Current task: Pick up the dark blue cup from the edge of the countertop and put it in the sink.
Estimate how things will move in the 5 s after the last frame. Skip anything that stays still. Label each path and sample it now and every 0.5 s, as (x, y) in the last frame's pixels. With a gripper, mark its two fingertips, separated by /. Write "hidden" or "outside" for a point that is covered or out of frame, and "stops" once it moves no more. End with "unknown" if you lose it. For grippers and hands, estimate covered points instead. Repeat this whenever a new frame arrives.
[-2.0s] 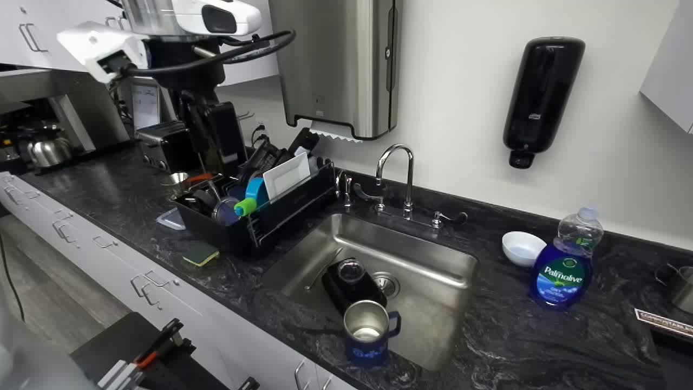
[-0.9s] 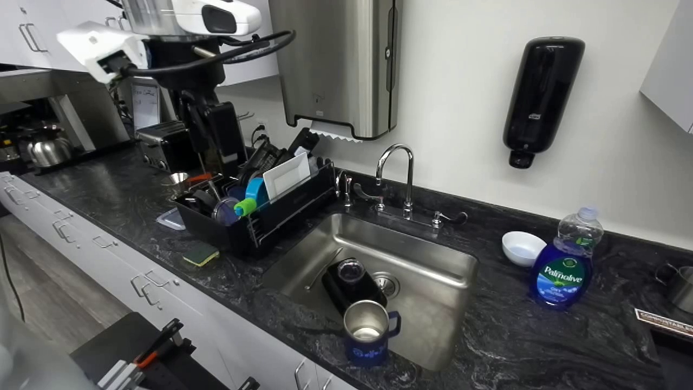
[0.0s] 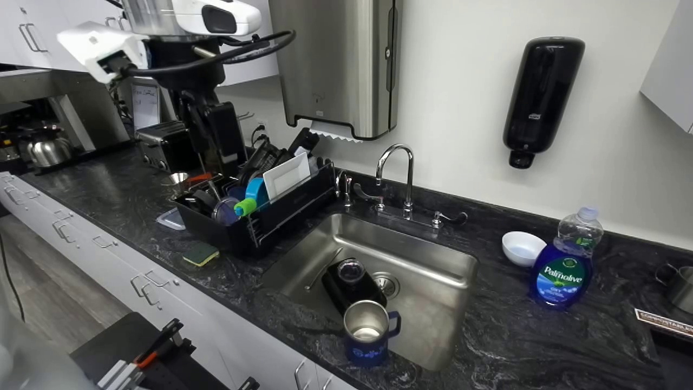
black two-finger gripper: (206, 173)/(235, 179) (206, 173)/(235, 179) (222, 189)/(254, 197) (239, 206)/(273, 216) (255, 220)/(293, 231) (271, 228)/(314, 238) (284, 231)/(329, 241) (287, 232)/(332, 242) (287, 232)/(332, 242) (287, 233)/(333, 243) (291, 246)/(335, 257)

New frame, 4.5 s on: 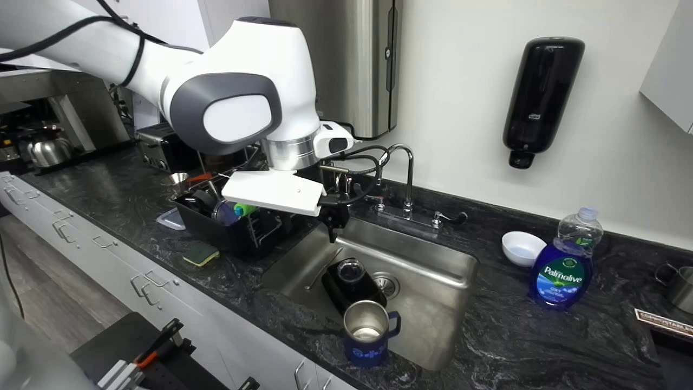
black two-finger gripper: (287, 232)/(332, 242) (291, 245)/(335, 256) (295, 258)/(338, 270) (306, 274)/(349, 291) (322, 287)/(363, 307) (339, 289)/(380, 306) (346, 296)/(387, 314) (339, 301)/(377, 319) (332, 306)/(367, 323) (331, 311)/(363, 327) (332, 315)/(359, 329)

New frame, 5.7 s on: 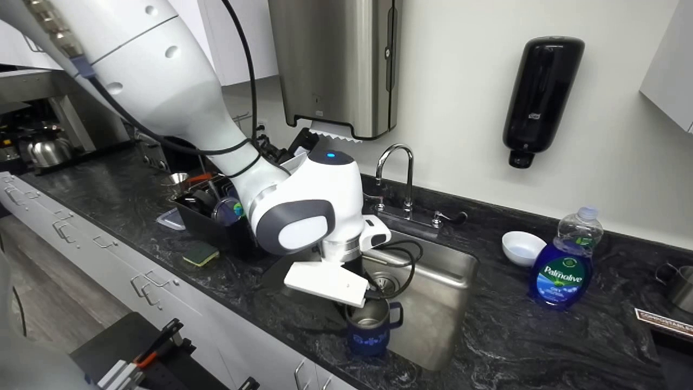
dark blue cup: (371, 324) (379, 283) (385, 266) (396, 276) (410, 287) (417, 294) (420, 301) (421, 306) stops
black two-finger gripper: (346, 313)/(353, 315) (356, 274)/(361, 276) (363, 259)/(368, 260) (374, 267)/(380, 269) (389, 277)/(395, 279) (397, 284)/(402, 286) (401, 290)/(406, 292) (403, 295)/(408, 297) stops

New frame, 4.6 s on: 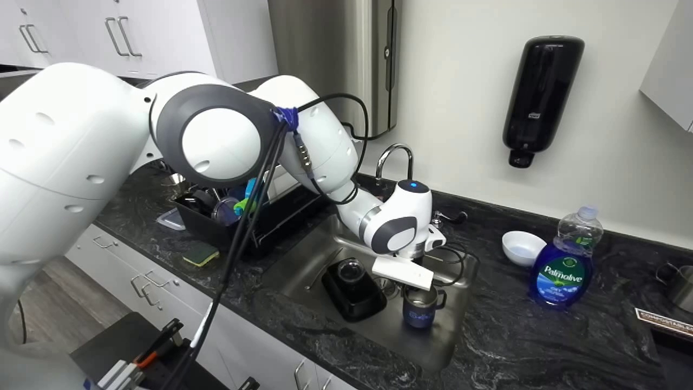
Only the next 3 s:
black two-finger gripper: (403, 295)/(408, 297) (400, 298)/(406, 300) (388, 296)/(416, 306) (388, 283)/(421, 293) (374, 262)/(410, 270) (353, 238)/(391, 245) (323, 217)/(365, 223)

